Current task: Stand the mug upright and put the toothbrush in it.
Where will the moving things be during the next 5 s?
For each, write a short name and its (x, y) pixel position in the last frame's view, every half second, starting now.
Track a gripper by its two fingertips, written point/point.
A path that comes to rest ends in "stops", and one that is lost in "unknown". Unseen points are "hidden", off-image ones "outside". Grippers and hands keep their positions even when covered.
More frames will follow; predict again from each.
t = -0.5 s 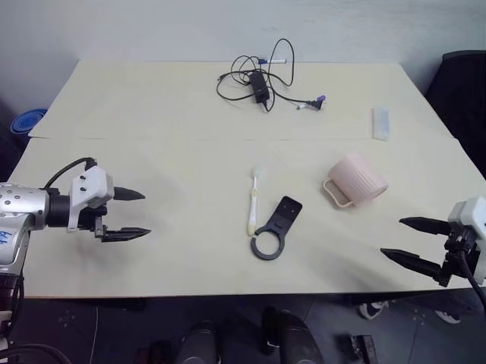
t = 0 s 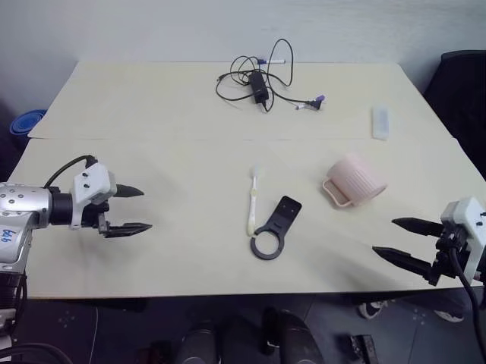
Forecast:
black ring bracket: (276, 227) (274, 226) (272, 226) (263, 225) (372, 162) (433, 220) (421, 224) (430, 231) (425, 228) (421, 225) (420, 225)
pink mug: (355, 180) (353, 179) (350, 178) (350, 178) (357, 180) (348, 177) (349, 178) (360, 182) (354, 180) (341, 177) (294, 172)
white and yellow toothbrush: (253, 202) (251, 202) (248, 202) (244, 198) (250, 199) (243, 199) (244, 199) (251, 199) (248, 199) (245, 199) (243, 199)
left gripper: (144, 193)/(153, 226) (178, 199)/(181, 236) (212, 204)/(210, 246) (214, 196)/(212, 238) (233, 188)/(231, 231) (261, 173)/(258, 215) (249, 176)/(248, 216) (242, 177)/(244, 217) (244, 177)/(246, 218) (240, 176)/(244, 217) (218, 169)/(225, 208)
right gripper: (391, 221)/(372, 248) (342, 213)/(323, 232) (293, 205)/(275, 215) (276, 199)/(272, 204) (399, 125)/(395, 131) (459, 208)/(456, 212) (464, 211)/(472, 235) (357, 181)/(347, 202) (342, 174)/(331, 198) (324, 169)/(310, 193) (286, 167)/(267, 184)

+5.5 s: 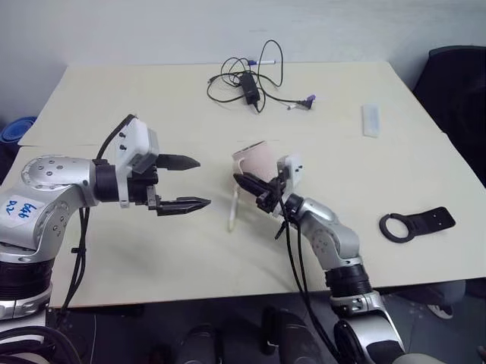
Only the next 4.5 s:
black ring bracket: (418, 224) (420, 225) (424, 227) (428, 231) hidden hidden hidden hidden hidden (433, 231)
pink mug: (257, 167) (268, 171) (281, 173) (291, 176) (292, 176) (296, 177) stops
white and yellow toothbrush: (235, 198) (237, 199) (240, 199) (244, 199) (245, 199) (248, 199) (250, 195) (272, 179) (301, 161) (325, 155)
left gripper: (201, 165)/(212, 202) (210, 169)/(219, 207) (225, 175)/(231, 198) (243, 181)/(247, 184) (256, 189)/(260, 193) (251, 193)/(254, 195) (253, 193)/(256, 196) (272, 165)/(280, 170) (299, 133)/(312, 141) (308, 99)/(332, 111)
right gripper: (257, 165)/(233, 175) (272, 185)/(251, 200) (293, 192)/(277, 221) (319, 185)/(306, 229) (319, 194)/(305, 237) (321, 188)/(304, 230) (323, 187)/(304, 229) (341, 180)/(319, 218) (361, 172)/(335, 204) (375, 163)/(345, 191)

